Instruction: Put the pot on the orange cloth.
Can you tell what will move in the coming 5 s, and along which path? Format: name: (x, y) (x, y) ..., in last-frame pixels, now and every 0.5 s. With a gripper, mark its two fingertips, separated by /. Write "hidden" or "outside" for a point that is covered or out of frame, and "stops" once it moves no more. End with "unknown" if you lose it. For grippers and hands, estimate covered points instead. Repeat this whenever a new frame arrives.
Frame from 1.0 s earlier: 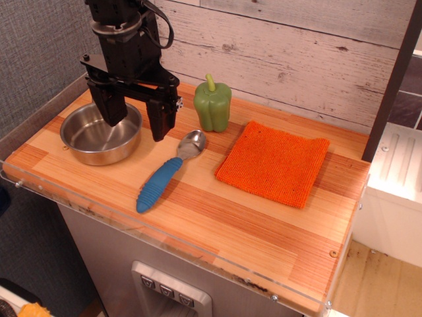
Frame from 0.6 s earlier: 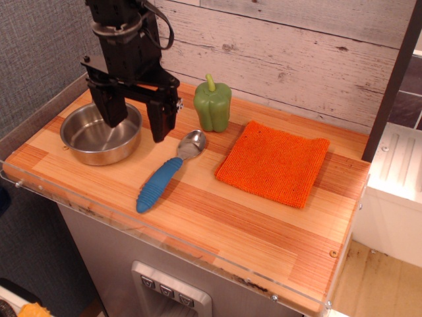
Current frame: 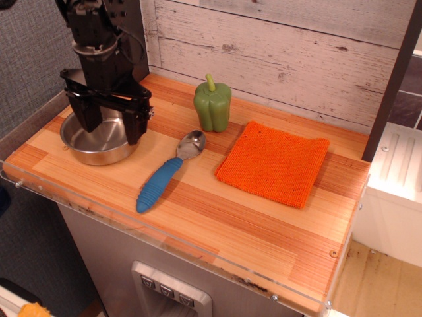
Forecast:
silver metal pot: (102, 133) (102, 133) (104, 135) (112, 121) (135, 88) (203, 103) (259, 132) (273, 146) (276, 154) (278, 158) (279, 158)
black robot gripper: (92, 129)/(133, 143) (105, 140)/(141, 152) (128, 149)/(146, 157) (139, 124)/(152, 131) (172, 96)/(186, 103) (242, 122)/(255, 129) (293, 159)/(304, 166) (301, 170)/(312, 177) (302, 177)/(314, 183) (287, 143)/(333, 158) (205, 112)/(259, 128)

